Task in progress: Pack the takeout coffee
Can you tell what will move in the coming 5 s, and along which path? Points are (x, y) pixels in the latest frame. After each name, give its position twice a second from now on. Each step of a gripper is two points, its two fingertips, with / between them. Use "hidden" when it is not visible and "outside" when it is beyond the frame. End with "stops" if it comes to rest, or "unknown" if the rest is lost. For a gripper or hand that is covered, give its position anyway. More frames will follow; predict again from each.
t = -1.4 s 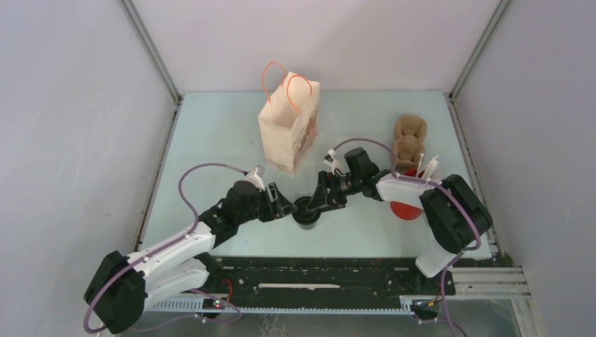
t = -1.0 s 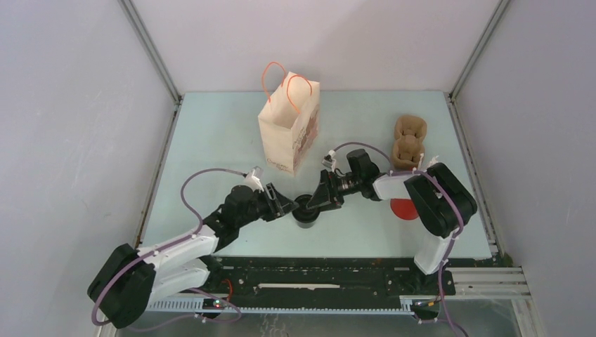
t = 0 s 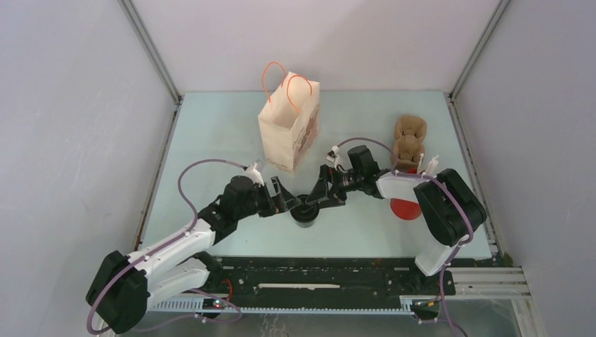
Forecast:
robot's right gripper: (306, 201)/(317, 206) (319, 197)/(328, 200) (316, 212)/(322, 215) (316, 211)/(319, 213) (317, 208)/(320, 211) (316, 203)/(322, 208) (317, 198)/(321, 202) (315, 200)/(319, 203) (314, 200)/(320, 203) (315, 201)/(322, 204) (317, 199)/(326, 203)

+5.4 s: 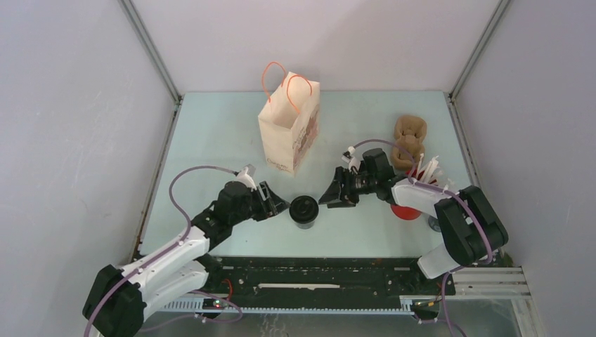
robot's right gripper: (319, 201)/(327, 205) (315, 207)/(321, 210) (315, 209)/(318, 211) (313, 210)/(315, 212) (315, 207)/(320, 209) (316, 203)/(322, 206) (315, 203)/(319, 206) (313, 203)/(318, 206) (312, 201)/(317, 204) (312, 210)/(317, 212) (314, 201)/(321, 204)

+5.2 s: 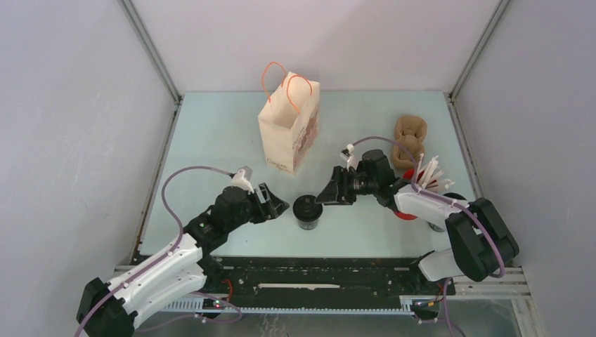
robot's left gripper: (272, 208)/(287, 204) (279, 211)/(296, 208) (285, 211)/(299, 208) (289, 210)/(300, 208) (291, 212)/(301, 210) (292, 211)/(300, 209) (295, 209)/(301, 207) (288, 208)/(298, 205) (282, 204)/(299, 202) (281, 200)/(299, 196) (287, 199)/(297, 197)
robot's right gripper: (315, 200)/(323, 202) (315, 205)/(327, 208) (312, 210)/(321, 213) (311, 210)/(320, 213) (312, 210)/(320, 213) (312, 211)/(317, 213) (314, 211)/(316, 213) (310, 208)/(319, 210) (312, 202)/(323, 204) (309, 197)/(321, 200) (308, 197)/(318, 201)

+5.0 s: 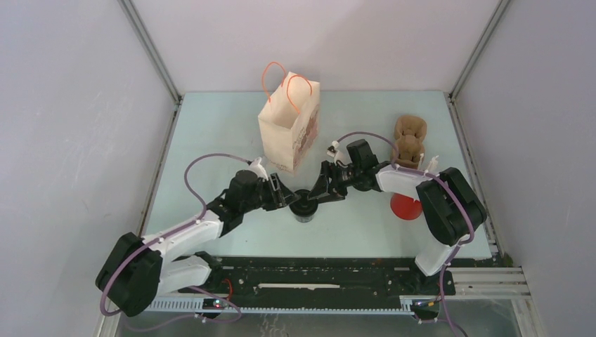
robot's right gripper: (308, 197)/(318, 201) (309, 197)/(318, 200) (307, 196)/(321, 199) (311, 194)/(324, 197) (308, 202)/(320, 205) (308, 206)/(318, 208) (307, 205)/(318, 208) (309, 206)/(315, 208) (307, 205)/(311, 207) (310, 209)/(322, 212) (309, 213)/(317, 215)

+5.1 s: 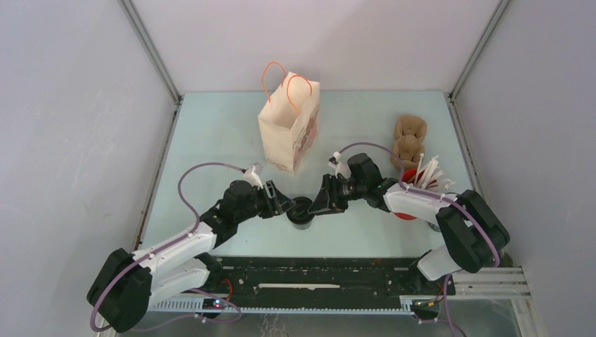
robot's left gripper: (284, 205)/(295, 202) (283, 205)/(293, 202) (281, 205)/(291, 203) (280, 205)/(291, 203) (282, 207)/(289, 205) (274, 214)/(290, 210) (276, 219)/(292, 215) stops

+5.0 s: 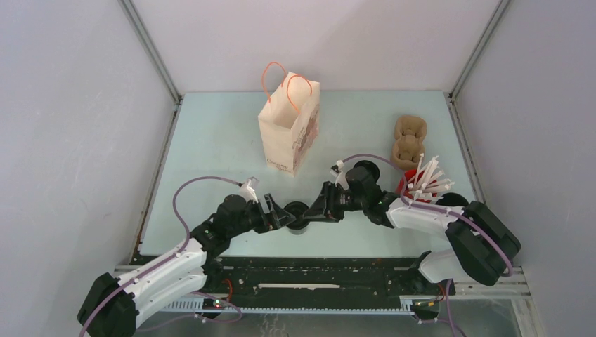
black lidded coffee cup: (296, 218) (292, 216) (290, 215) (290, 214) (290, 213) (292, 211) (292, 211) (287, 210) (284, 209) (286, 208) (289, 205)
robot's left gripper: (279, 221)/(294, 217) (279, 219)/(291, 216) (281, 219)/(290, 216) (280, 217)/(288, 213) (275, 217)/(289, 212) (277, 215)/(290, 211) (277, 215)/(290, 211) (275, 215)/(287, 210) (270, 215)/(281, 209) (265, 215)/(283, 209) (267, 204)/(286, 199)
robot's right gripper: (303, 217)/(309, 219) (301, 214)/(305, 216) (300, 215)/(303, 215) (301, 212)/(304, 211) (302, 211)/(308, 211) (306, 212)/(318, 214) (297, 210)/(307, 218) (294, 210)/(299, 214) (288, 205)/(294, 207) (299, 207)/(315, 208) (300, 209)/(315, 208)

